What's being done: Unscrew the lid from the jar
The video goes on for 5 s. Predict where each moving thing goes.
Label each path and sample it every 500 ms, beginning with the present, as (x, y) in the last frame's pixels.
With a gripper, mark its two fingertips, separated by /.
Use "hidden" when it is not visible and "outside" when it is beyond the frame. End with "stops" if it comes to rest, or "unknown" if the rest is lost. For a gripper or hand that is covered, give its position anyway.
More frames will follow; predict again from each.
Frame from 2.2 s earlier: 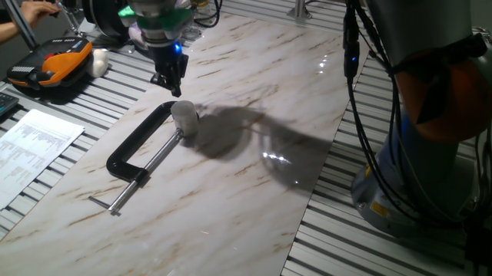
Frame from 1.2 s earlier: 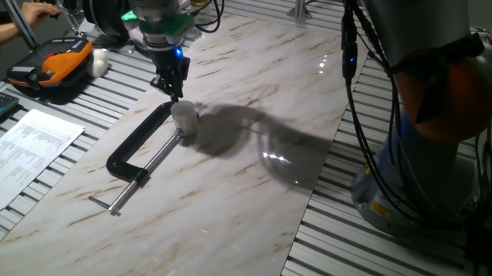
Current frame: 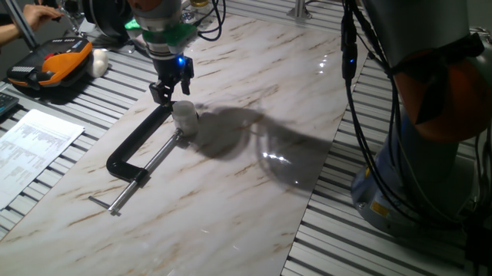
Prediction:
gripper: (169, 108)/(185, 94) (170, 110)/(185, 95) (171, 112)/(190, 93) (174, 115)/(192, 96) (174, 117)/(193, 98) (177, 116)/(191, 102) stops

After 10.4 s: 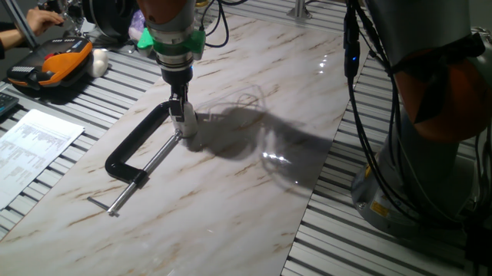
gripper: (180, 119)/(183, 104) (179, 120)/(184, 105) (179, 121)/(185, 104) (170, 112)/(181, 90) (166, 107)/(183, 88) (166, 106)/(183, 92) (166, 101)/(180, 93) (167, 97)/(175, 94) (170, 93)/(170, 93) (177, 97)/(177, 97) (177, 96)/(177, 96)

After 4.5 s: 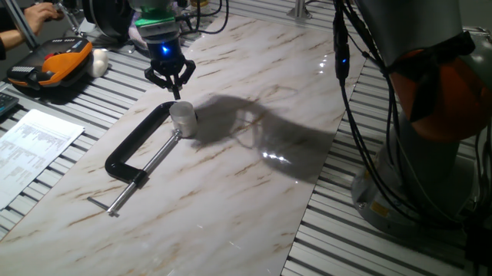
gripper: (177, 96)/(177, 96) (177, 96)/(177, 96) (176, 97)/(176, 97) (176, 97)/(176, 97) (175, 97)/(178, 98) (175, 96)/(178, 98) (172, 95)/(181, 99) (167, 91)/(185, 100) (164, 90)/(188, 101) (164, 94)/(189, 106) (165, 97)/(189, 109)

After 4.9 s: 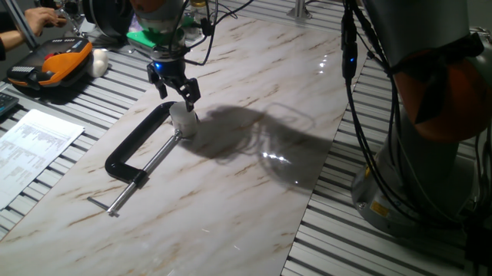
gripper: (165, 96)/(189, 109) (164, 98)/(188, 110) (165, 99)/(189, 111) (166, 100)/(190, 112) (168, 101)/(192, 113) (169, 101)/(193, 113) (169, 103)/(193, 115) (172, 106)/(191, 115) stops

